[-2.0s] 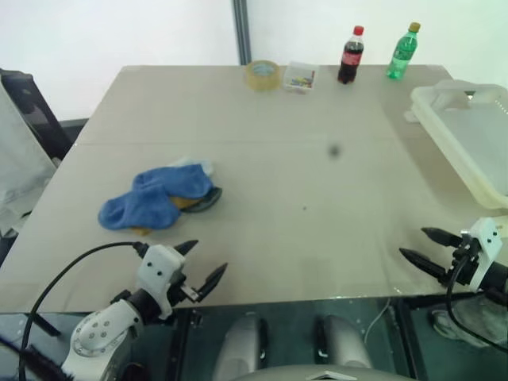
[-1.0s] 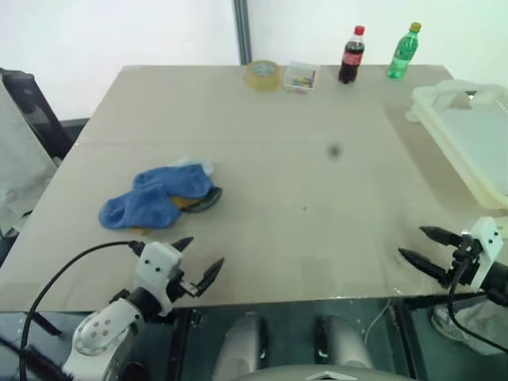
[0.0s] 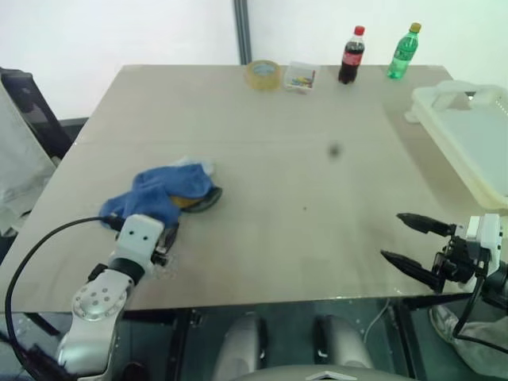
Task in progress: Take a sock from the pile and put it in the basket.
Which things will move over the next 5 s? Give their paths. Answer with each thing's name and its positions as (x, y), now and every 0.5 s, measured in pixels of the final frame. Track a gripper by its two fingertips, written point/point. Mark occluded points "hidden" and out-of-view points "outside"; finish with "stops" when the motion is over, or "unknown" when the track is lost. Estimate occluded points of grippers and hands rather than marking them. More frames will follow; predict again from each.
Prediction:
blue sock: (141, 210) (143, 209) (244, 196) (297, 204) (300, 207) stops
left gripper: (149, 219)/(179, 222) (168, 213)/(175, 216) (275, 193)/(279, 196) (325, 212)/(329, 215) (310, 190)/(341, 209) (268, 186)/(297, 200) (226, 181)/(253, 192) (198, 179)/(214, 185) (201, 179)/(213, 184) (204, 179)/(212, 183) (206, 179)/(212, 182)
right gripper: (396, 214)/(380, 251) (400, 214)/(383, 249) (396, 205)/(379, 239) (401, 203)/(383, 237) (404, 205)/(387, 237) (397, 207)/(382, 242) (390, 209)/(378, 246) stops

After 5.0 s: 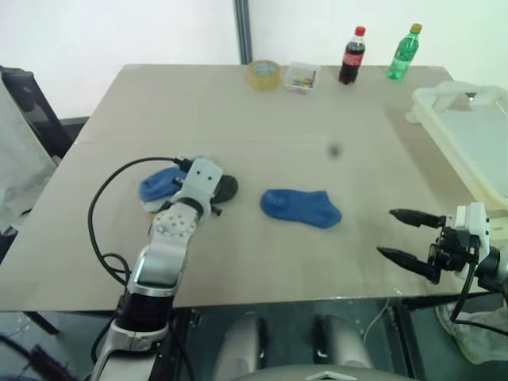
blue sock: (179, 179) (181, 178) (253, 169) (295, 167) (292, 167) (293, 167) (295, 167) (295, 169) (292, 176) (293, 194) (296, 202)
left gripper: (206, 179)/(212, 182) (210, 171)/(216, 174) (277, 164)/(282, 166) (321, 155)/(344, 171) (268, 151)/(304, 155) (264, 159)/(288, 163) (261, 167)/(272, 171) (258, 172)/(261, 175) (250, 169)/(253, 172) (251, 178)/(254, 181) (254, 187)/(256, 191)
right gripper: (389, 211)/(376, 248) (387, 210)/(375, 246) (387, 202)/(371, 236) (397, 188)/(375, 217) (378, 172)/(353, 191) (358, 170)/(343, 183) (339, 168)/(332, 175) (327, 169)/(325, 172) (325, 179)/(324, 182) (325, 198)/(323, 202) (329, 206)/(328, 210)

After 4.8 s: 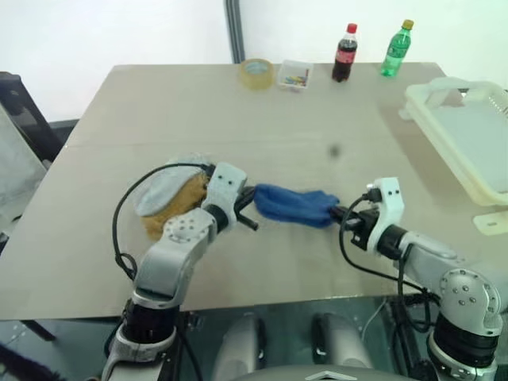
blue sock: (297, 207) (295, 207) (295, 207) (296, 207) (301, 210) (302, 210) (303, 211) (305, 212) (310, 210) (316, 206) (322, 202)
blue sock: (297, 202) (294, 201) (295, 203) (296, 204) (301, 207) (302, 208) (303, 209) (305, 210) (310, 207) (316, 203) (321, 199)
left gripper: (255, 187)/(257, 190) (252, 188)/(255, 192) (252, 195)/(254, 198) (254, 201)/(256, 204) (237, 206)/(265, 219) (232, 206)/(268, 222) (253, 215)/(275, 221) (287, 214)/(295, 216) (305, 199)/(308, 207) (312, 184)/(312, 199) (320, 168)/(317, 191)
right gripper: (330, 207)/(329, 211) (328, 205)/(326, 209) (343, 207)/(328, 214) (326, 187)/(307, 200) (319, 190)/(296, 201) (325, 183)/(302, 193) (324, 189)/(301, 197) (321, 195)/(298, 203) (322, 196)/(301, 204) (326, 196)/(306, 206) (329, 197)/(310, 208)

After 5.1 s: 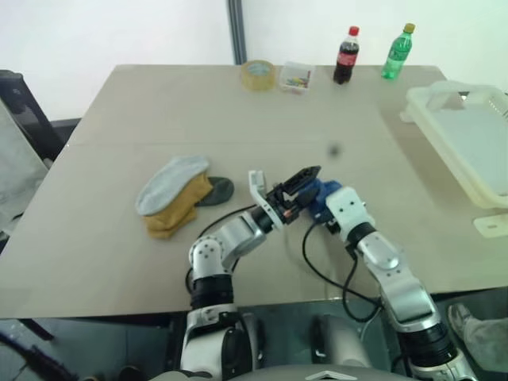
blue sock: (322, 201) (326, 204) (330, 206) (334, 206) (331, 201) (327, 197) (348, 179) (405, 138) (475, 124) (485, 142) (483, 151)
blue sock: (321, 198) (326, 202) (330, 205) (334, 204) (331, 200) (327, 195) (348, 177) (405, 136) (475, 123) (485, 139) (483, 148)
left gripper: (321, 166)/(318, 190) (325, 165)/(323, 189) (330, 164)/(328, 188) (334, 164)/(331, 187) (330, 169)/(327, 185) (325, 175)/(322, 182) (310, 175)/(328, 199) (327, 164)/(350, 195) (356, 153)/(379, 188) (351, 157)/(373, 191) (306, 194)/(327, 224)
right gripper: (329, 196)/(311, 208) (339, 198)/(319, 210) (349, 200)/(326, 211) (359, 203)/(337, 204) (348, 201)/(335, 203) (337, 198)/(334, 202) (360, 182)/(357, 185) (421, 139)/(419, 144) (492, 127)/(490, 132) outside (412, 212)/(388, 229)

